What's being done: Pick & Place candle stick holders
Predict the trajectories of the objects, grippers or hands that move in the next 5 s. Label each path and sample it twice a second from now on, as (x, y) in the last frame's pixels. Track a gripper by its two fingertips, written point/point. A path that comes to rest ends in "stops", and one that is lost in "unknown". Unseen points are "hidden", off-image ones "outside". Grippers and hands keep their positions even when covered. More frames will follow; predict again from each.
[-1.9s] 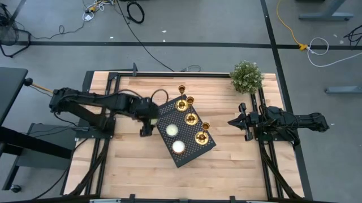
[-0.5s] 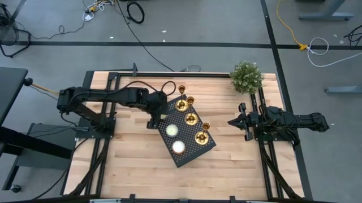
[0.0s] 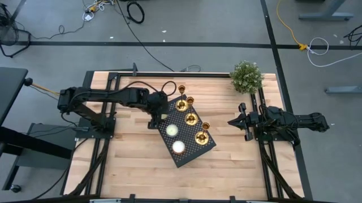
robot's left gripper: (166, 109)/(164, 121) (165, 108)/(163, 123) (161, 109)/(159, 123) (155, 107)/(154, 122) (149, 112)/(148, 126) (147, 117)/(145, 130) (147, 116)/(147, 129) (145, 119)/(144, 131) (143, 121)/(143, 128) (143, 123)/(143, 124) (141, 122)/(141, 122)

